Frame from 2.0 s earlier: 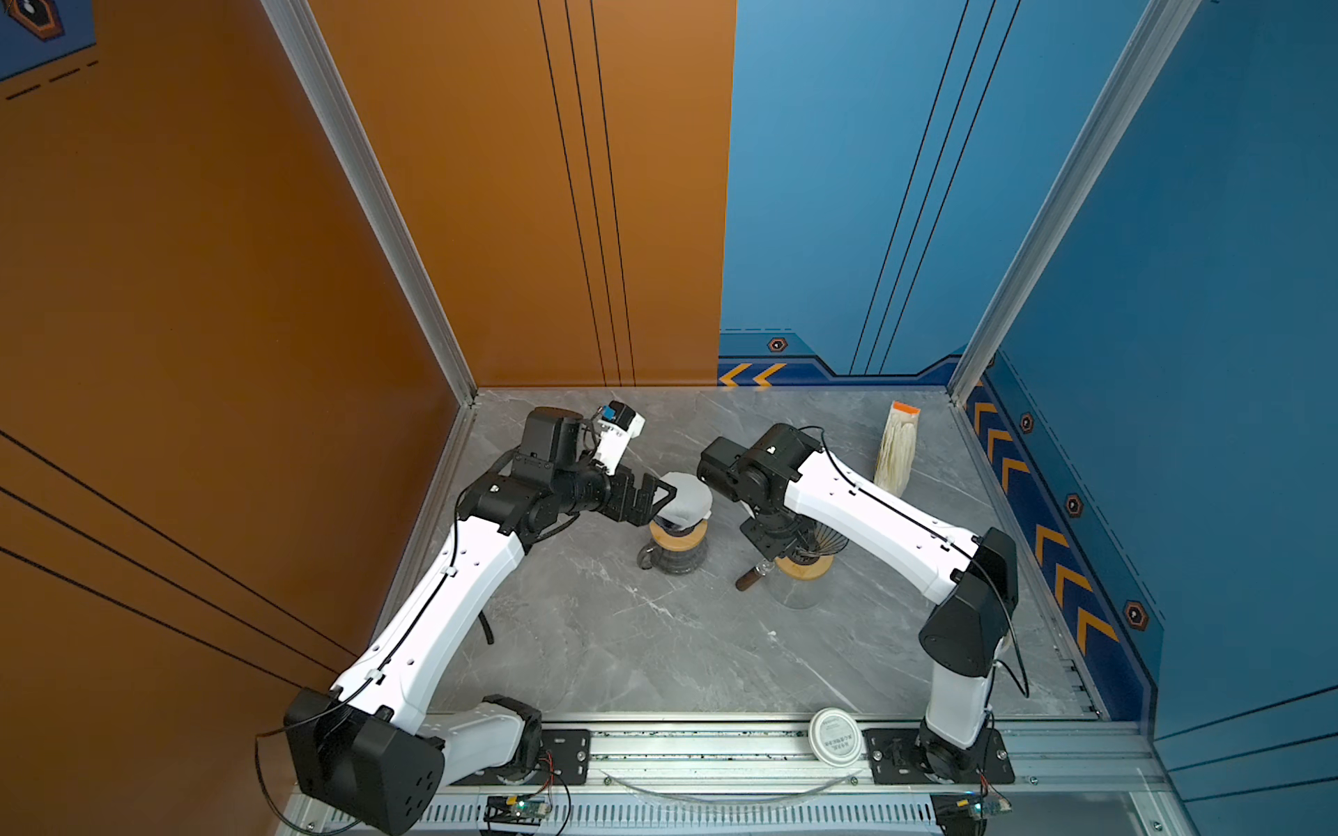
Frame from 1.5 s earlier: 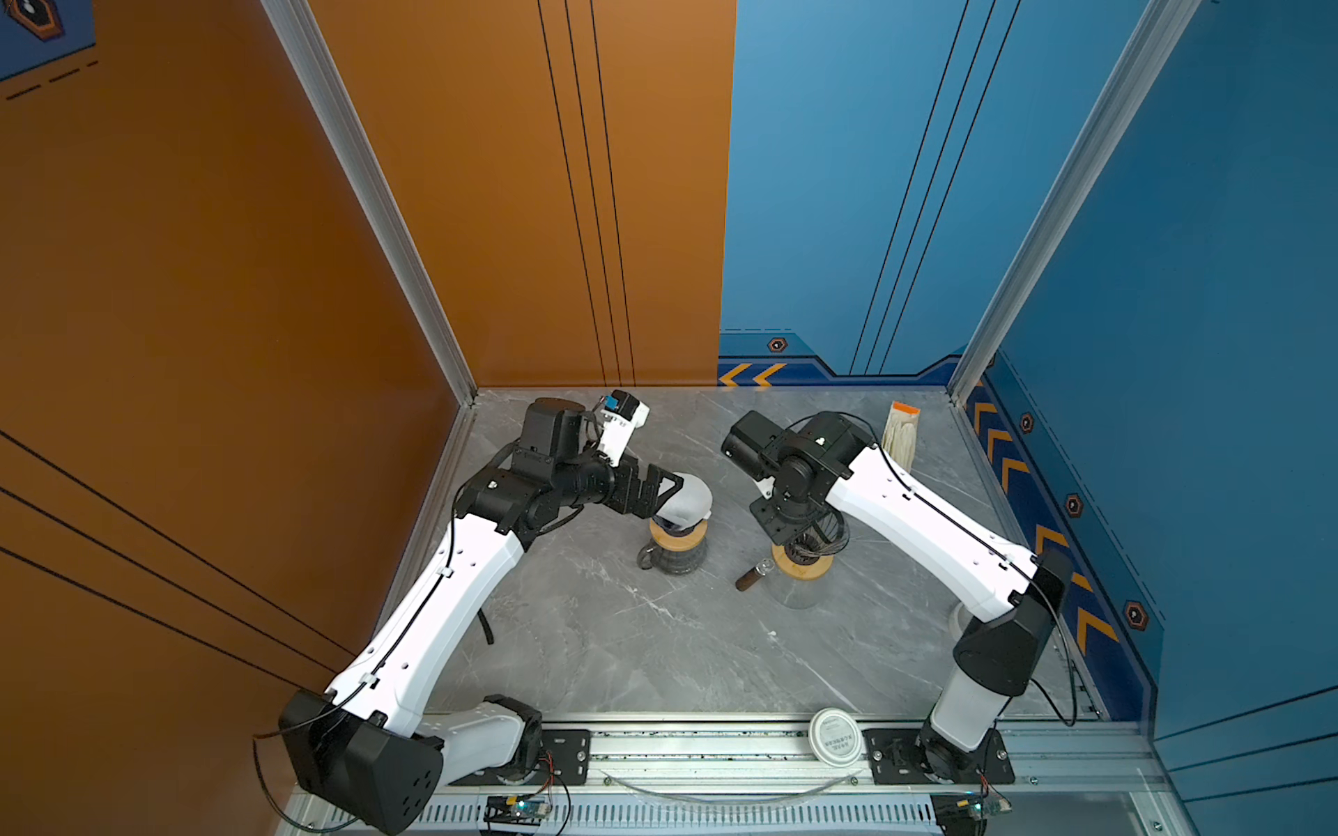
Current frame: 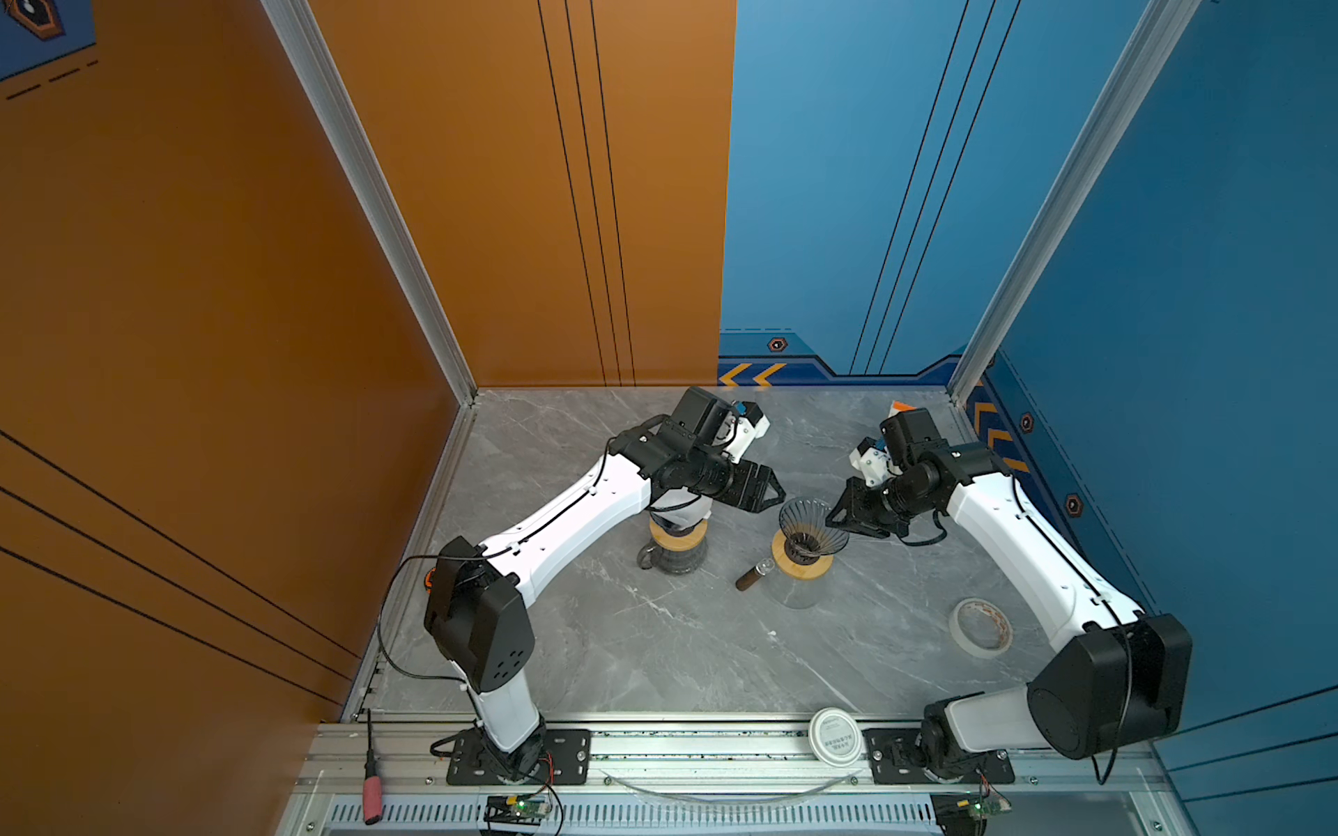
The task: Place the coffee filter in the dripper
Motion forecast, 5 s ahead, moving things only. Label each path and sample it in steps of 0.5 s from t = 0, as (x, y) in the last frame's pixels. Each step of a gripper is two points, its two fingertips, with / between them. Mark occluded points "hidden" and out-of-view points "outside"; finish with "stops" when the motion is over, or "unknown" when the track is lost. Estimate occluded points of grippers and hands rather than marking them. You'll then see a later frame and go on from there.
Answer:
ribbed glass dripper with wooden collar: (809, 537) (804, 537) (803, 535) (800, 527) (795, 516) stops
clear glass server with wooden handle: (790, 575) (790, 575) (790, 573) (788, 567) (784, 554) stops
robot's right gripper: (829, 523)/(839, 527) (826, 530)/(831, 530) (830, 531)/(833, 531) (821, 516)/(823, 517) (816, 504)/(822, 505) (826, 492)/(836, 495) (823, 511)/(831, 513) stops

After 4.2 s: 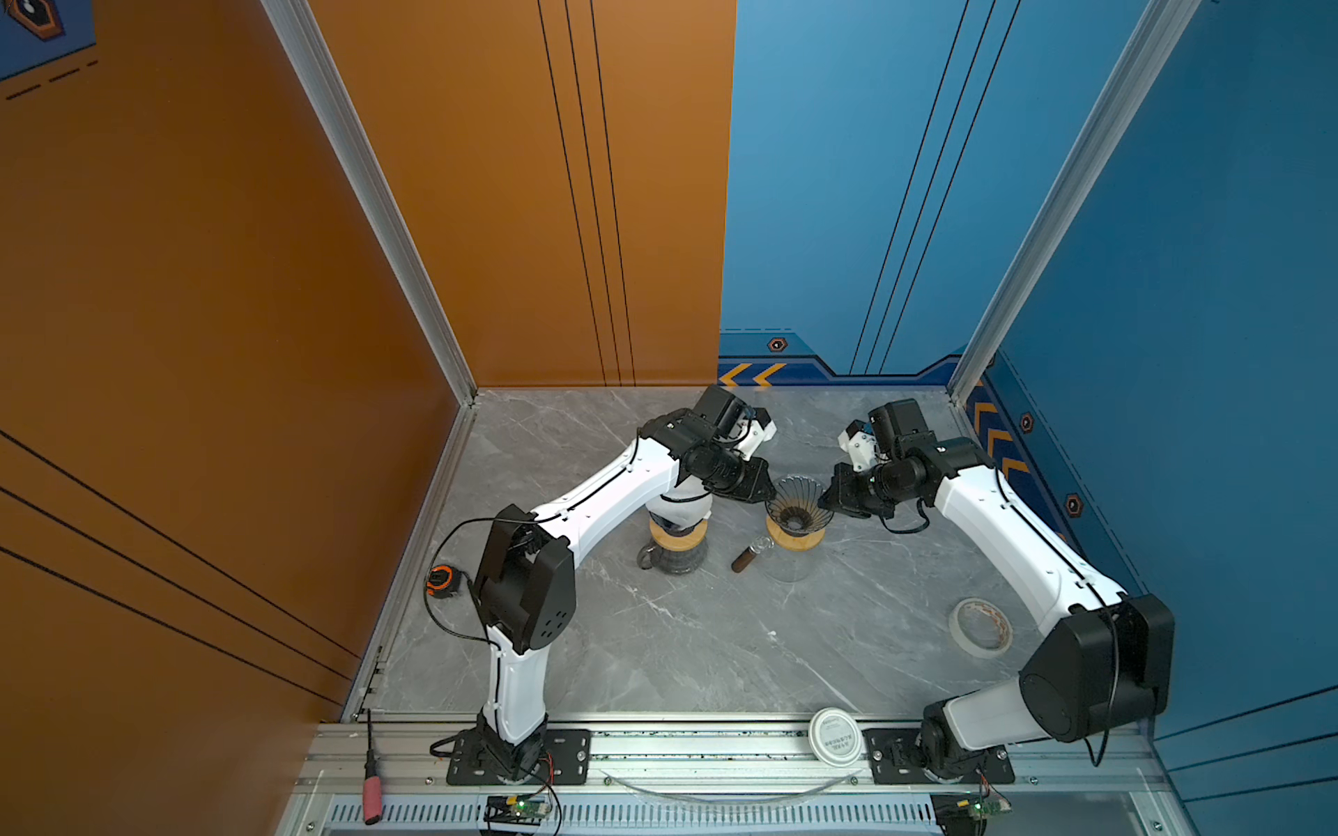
robot's left gripper: (768, 494)/(775, 495) (769, 495)/(773, 496) (769, 493)/(772, 493) (768, 491)/(770, 491) (767, 491)/(769, 491) (766, 491)/(769, 491) (760, 498)/(773, 499) (754, 494)/(776, 496) (744, 461)/(780, 472) (706, 456)/(753, 476) (670, 454)/(718, 468)
robot's right gripper: (823, 505)/(824, 505) (823, 508)/(823, 508) (821, 507)/(822, 507) (819, 505)/(820, 505) (818, 504)/(819, 504) (818, 503)/(818, 503) (813, 501)/(823, 503) (813, 491)/(833, 497) (860, 467)/(881, 473) (915, 483)/(931, 489) (909, 492)/(916, 496)

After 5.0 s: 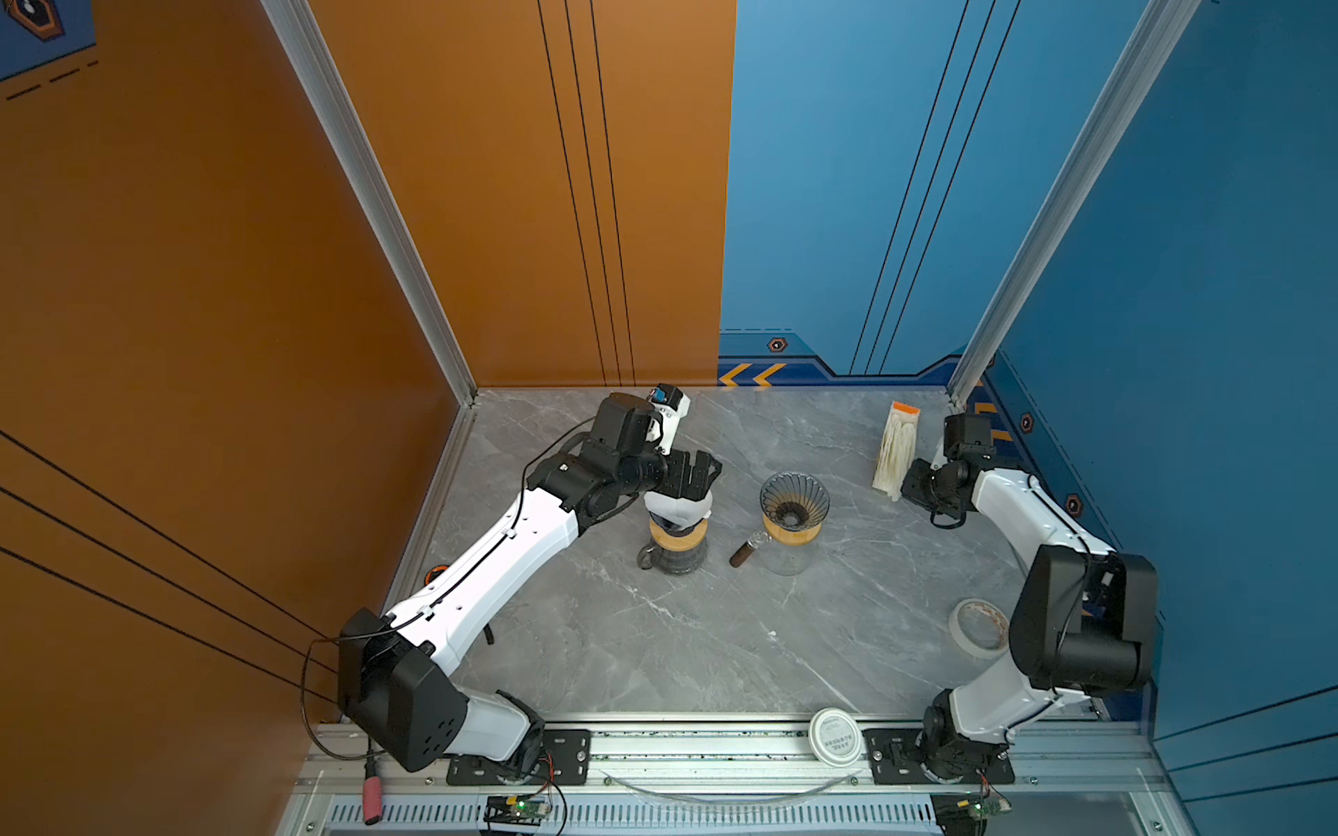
robot's right gripper: (909, 492)/(916, 496) (899, 478)/(904, 480) (898, 475)/(904, 478) (898, 473)/(904, 475) (898, 480)/(901, 481) (899, 481)/(899, 482) (908, 472)/(908, 473) (906, 466)/(908, 467) (908, 481)/(918, 485) stops

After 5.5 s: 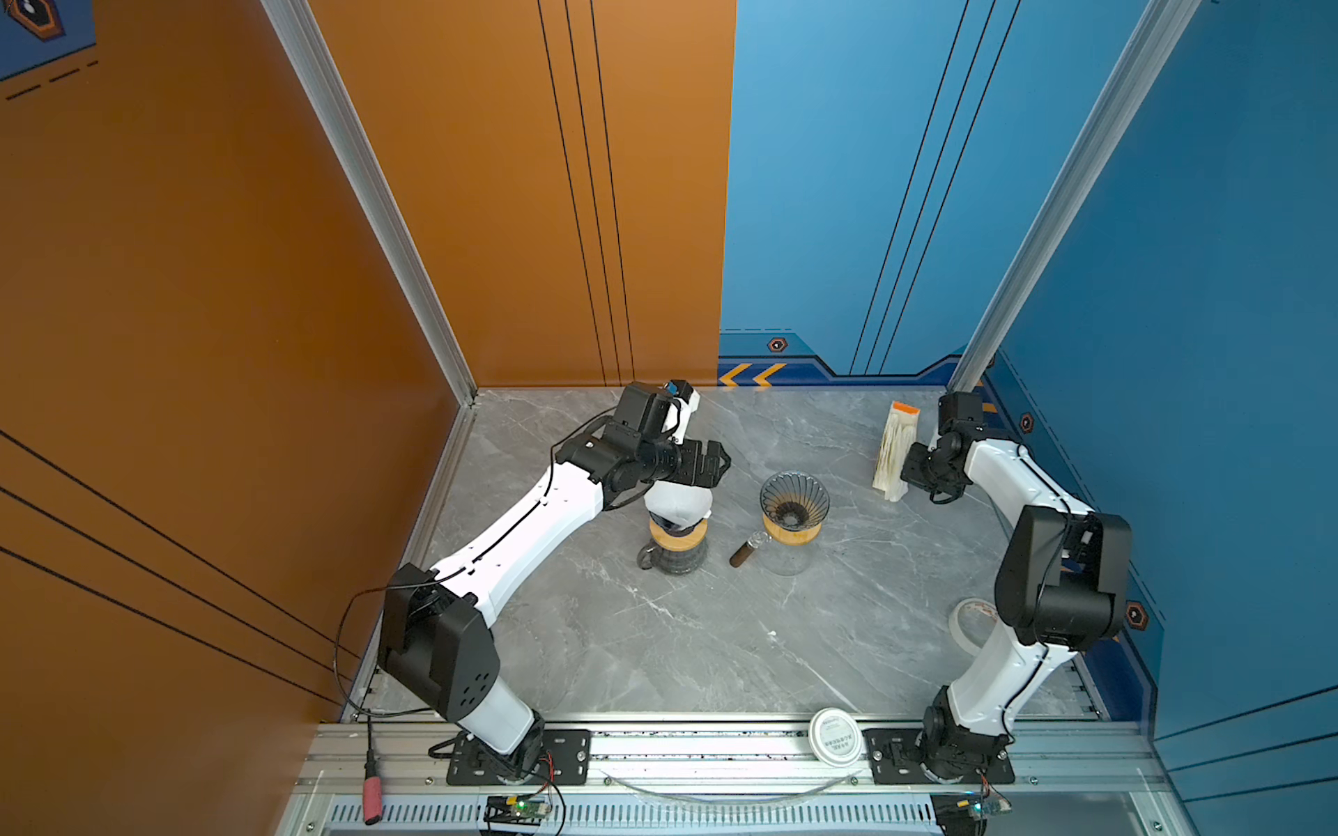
robot's right gripper: (915, 480)/(918, 481) (907, 493)/(912, 495) (905, 491)/(912, 494) (905, 488)/(910, 490) (908, 485)/(908, 485) (915, 473)/(915, 473) (924, 463)/(925, 463) (936, 458)/(936, 458) (914, 484)/(922, 488) (907, 480)/(914, 483) (911, 475)/(912, 475)

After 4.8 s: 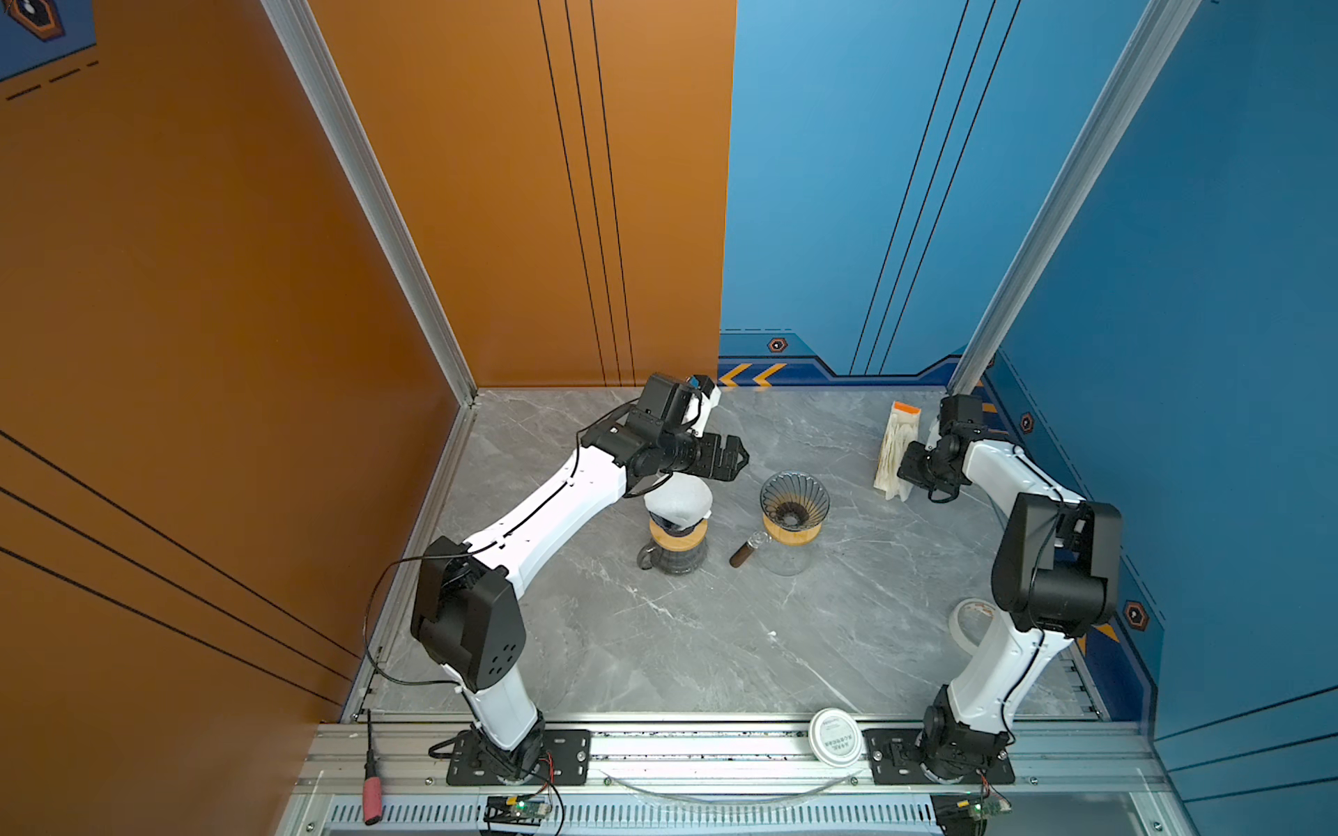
white paper coffee filter: (903, 458) (908, 454) (913, 449) (918, 445) (886, 443) (847, 463) (810, 481) (795, 486) stops
robot's left gripper: (701, 451)/(748, 459) (701, 451)/(748, 459) (703, 452)/(749, 460) (706, 452)/(752, 461) (710, 447)/(756, 458) (713, 446)/(758, 458) (714, 445)/(760, 453) (737, 454)/(779, 458) (747, 474)/(777, 474) stops
robot's right gripper: (911, 476)/(911, 476) (918, 465)/(918, 465) (927, 458)/(927, 458) (928, 454)/(928, 454) (895, 452)/(895, 452) (844, 473)/(845, 473) (817, 486)/(818, 485) (801, 496)/(802, 496) (797, 498)/(798, 498) (797, 487)/(812, 486) (802, 492)/(823, 491)

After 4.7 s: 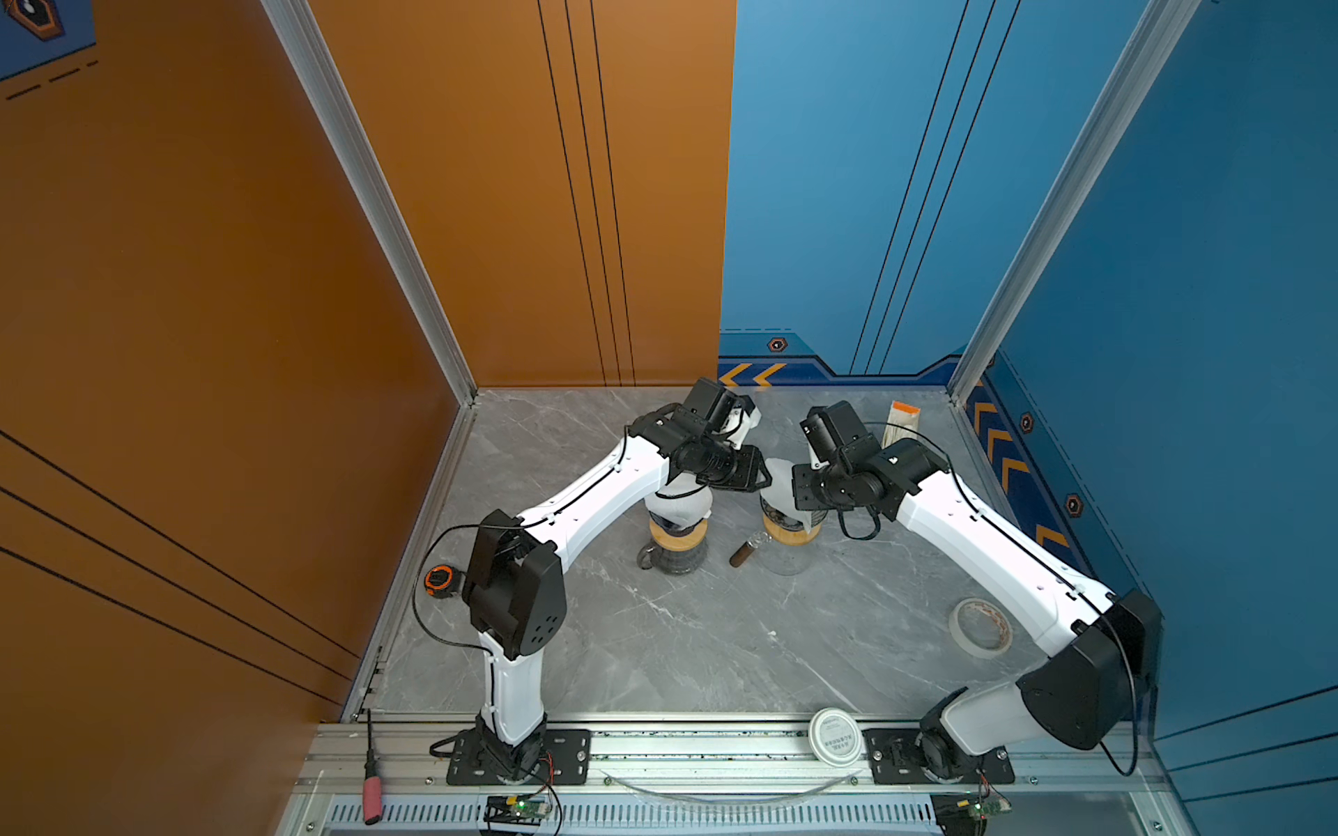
robot's left gripper: (754, 481)/(772, 482) (757, 479)/(774, 481) (758, 481)/(775, 483) (758, 481)/(776, 483) (765, 481)/(783, 483) (762, 488)/(780, 490) (760, 488)/(780, 491) (759, 486)/(779, 488) (754, 475)/(786, 480) (727, 428)/(774, 450) (630, 463)/(685, 487)
robot's right gripper: (798, 490)/(815, 489) (805, 492)/(828, 492) (799, 485)/(823, 484) (809, 483)/(836, 483) (817, 488)/(845, 489) (814, 506)/(841, 507) (806, 506)/(832, 508) (802, 504)/(827, 507) (815, 491)/(843, 495) (832, 462)/(878, 466) (874, 447)/(928, 462)

